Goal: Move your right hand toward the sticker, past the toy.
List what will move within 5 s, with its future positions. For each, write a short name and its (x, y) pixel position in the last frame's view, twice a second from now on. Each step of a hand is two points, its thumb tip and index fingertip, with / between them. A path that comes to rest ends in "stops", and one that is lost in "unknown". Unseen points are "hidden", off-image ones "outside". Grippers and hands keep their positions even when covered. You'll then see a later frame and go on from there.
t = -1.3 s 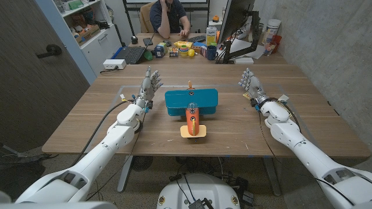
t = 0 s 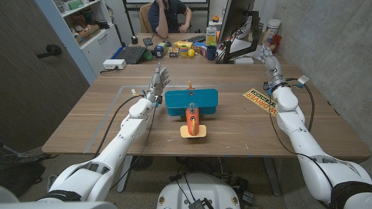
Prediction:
right robot hand: (263, 45)/(262, 48) (263, 43)/(271, 40) (263, 47)/(276, 39) (263, 55)/(277, 43) (265, 63)/(281, 49) (268, 69)/(284, 58) (264, 75)/(277, 66) (260, 82)/(271, 74) (258, 88)/(266, 82) (256, 92)/(263, 88) (256, 93)/(263, 91)

